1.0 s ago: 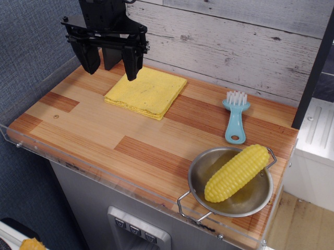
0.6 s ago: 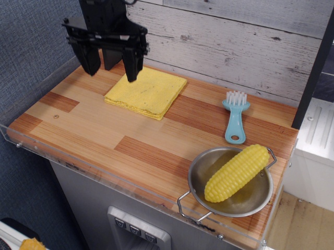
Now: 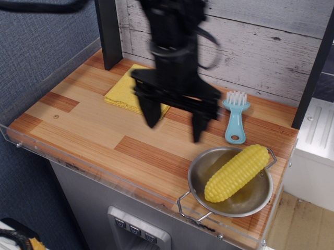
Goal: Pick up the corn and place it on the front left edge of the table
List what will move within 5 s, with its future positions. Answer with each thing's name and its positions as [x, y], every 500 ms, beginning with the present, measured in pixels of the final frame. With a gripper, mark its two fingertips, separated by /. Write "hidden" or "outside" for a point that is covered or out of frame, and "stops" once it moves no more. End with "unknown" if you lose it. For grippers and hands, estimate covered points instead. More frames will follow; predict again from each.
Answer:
yellow corn cob: [236, 173] [236, 173] [236, 173] [229, 171] [226, 172] [170, 89] [95, 75] [41, 80] [37, 86] [48, 93] [53, 96]
steel pan with two handles: [230, 182] [230, 182] [230, 182] [224, 180] stops
black robot gripper: [152, 128]/[196, 142] [185, 161]/[230, 183] [192, 180]/[232, 205] [194, 181]/[230, 205] [197, 187]/[224, 206] [142, 110]/[170, 122] [70, 93]/[94, 103] [21, 98]/[43, 105] [17, 103]/[39, 109] [28, 110]/[49, 117] [32, 114]/[53, 120]

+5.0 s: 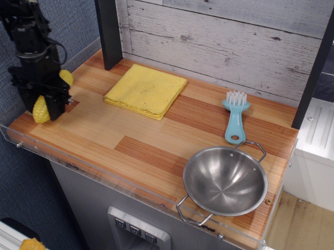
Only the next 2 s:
black robot gripper: [32, 114]/[53, 120] [31, 115]/[59, 124] [24, 92]/[56, 101] [51, 83]/[85, 94] [77, 74]/[113, 87]

